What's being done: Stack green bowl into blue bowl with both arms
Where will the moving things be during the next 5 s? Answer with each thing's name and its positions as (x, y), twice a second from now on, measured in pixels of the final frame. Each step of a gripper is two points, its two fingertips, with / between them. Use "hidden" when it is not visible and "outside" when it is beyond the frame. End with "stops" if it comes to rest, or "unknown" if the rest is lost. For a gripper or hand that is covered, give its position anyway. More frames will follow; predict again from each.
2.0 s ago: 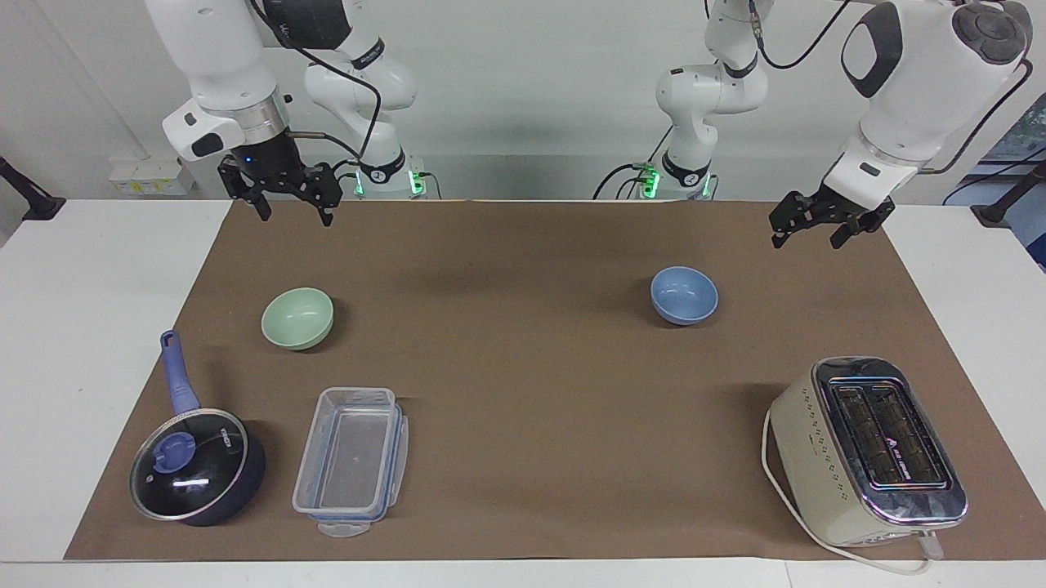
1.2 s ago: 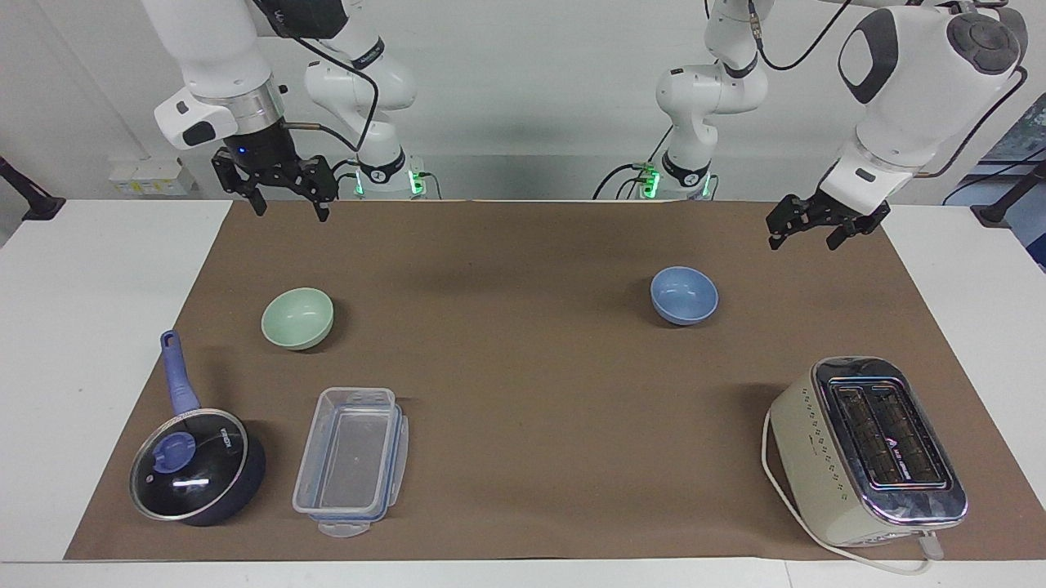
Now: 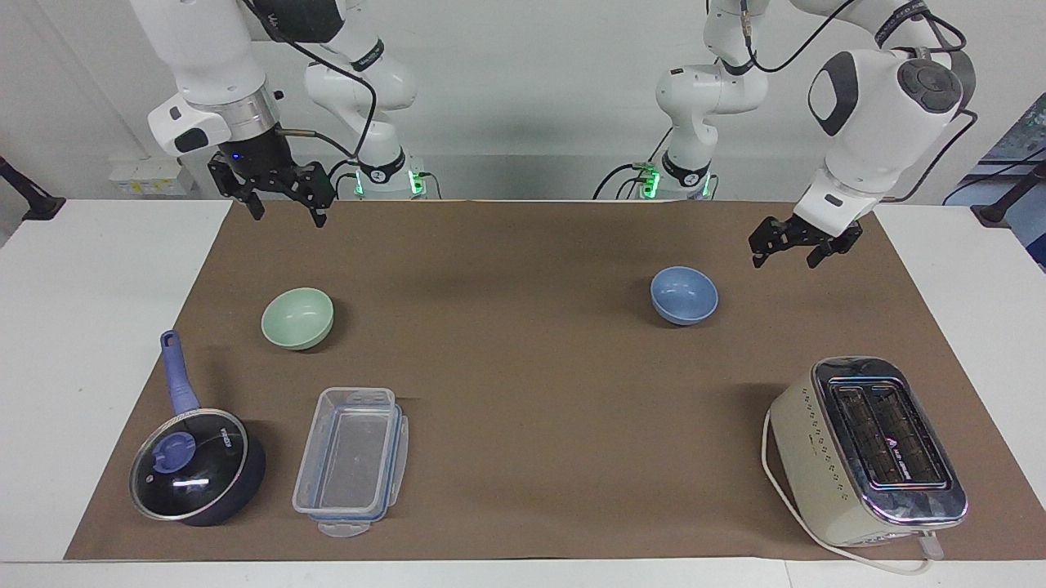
blue bowl: (683, 296) (683, 296) (683, 296) (680, 294) (665, 286) (641, 278) (578, 271) (540, 277) (534, 284) stops
robot's left gripper: (760, 264)/(811, 263) (731, 285)/(777, 289) (700, 291)/(741, 298) (691, 298)/(706, 301) (694, 294)/(696, 295) (670, 288)/(673, 288) (603, 280)/(605, 281) (564, 288)/(566, 289) (552, 294)/(573, 299) (602, 300)/(644, 305) (695, 301)/(742, 302)
robot's right gripper: (262, 215)/(320, 222) (262, 215)/(320, 222) (262, 215)/(320, 222) (262, 215)/(320, 222) (262, 215)/(319, 222) (258, 215)/(315, 223) (257, 215)/(314, 223) (257, 215)/(314, 223) (254, 215)/(311, 223) (247, 220)/(303, 229) (224, 252)/(279, 256)

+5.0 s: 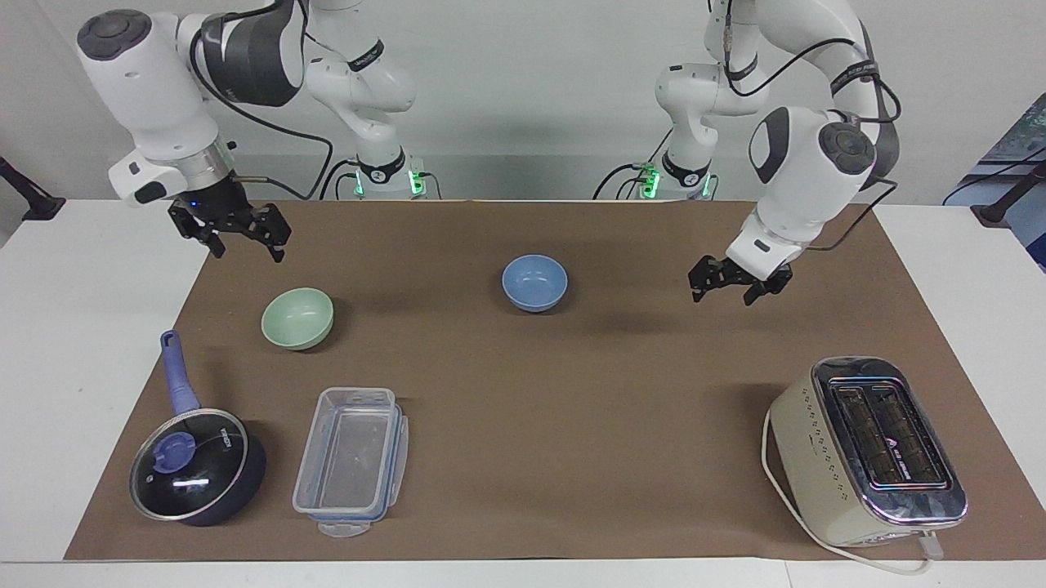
green bowl: (297, 319) (297, 319) (297, 319) (298, 319) (302, 319) (301, 312) (351, 293) (448, 274) (508, 270) (529, 272) (533, 270)
robot's left gripper: (698, 300)/(745, 302) (752, 256)/(808, 258) (774, 234)/(833, 235) (782, 242)/(839, 244) stops
robot's right gripper: (223, 253)/(278, 258) (235, 310)/(284, 311) (241, 330)/(286, 330) (247, 331)/(290, 329) (267, 327)/(284, 325) (267, 325)/(269, 324) (310, 297)/(312, 297) (420, 279)/(422, 279) (480, 271)/(482, 270) (493, 278)/(495, 278) (501, 274)/(503, 273)

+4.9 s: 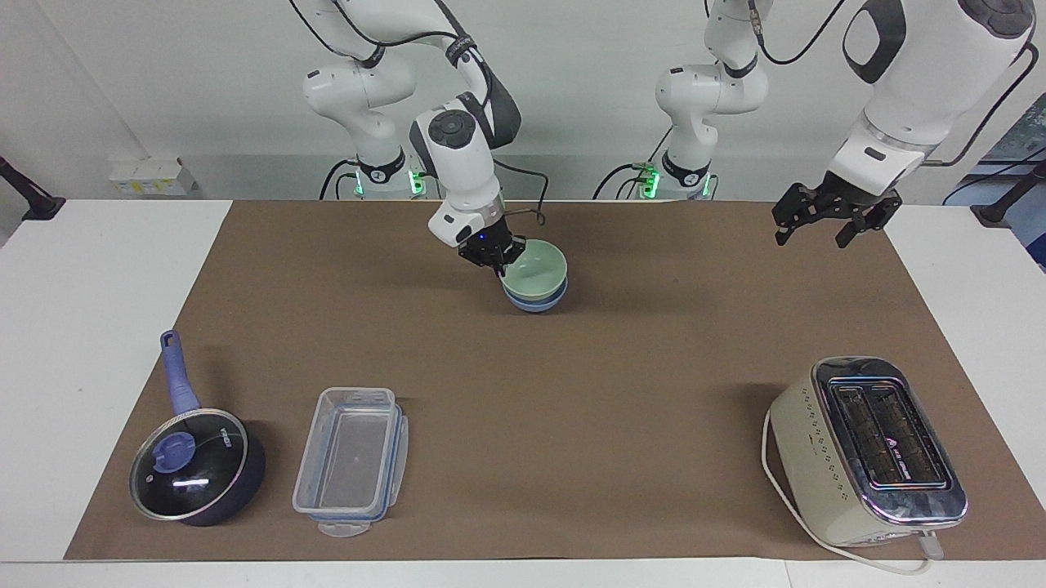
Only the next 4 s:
robot's right gripper: (501, 274)/(503, 274) (500, 275)/(502, 275) (503, 280)/(505, 280) (499, 280)/(511, 279) (466, 274)/(509, 273) (349, 263)/(398, 264) (270, 239)/(327, 245) (250, 211)/(309, 220) (257, 208)/(315, 217)

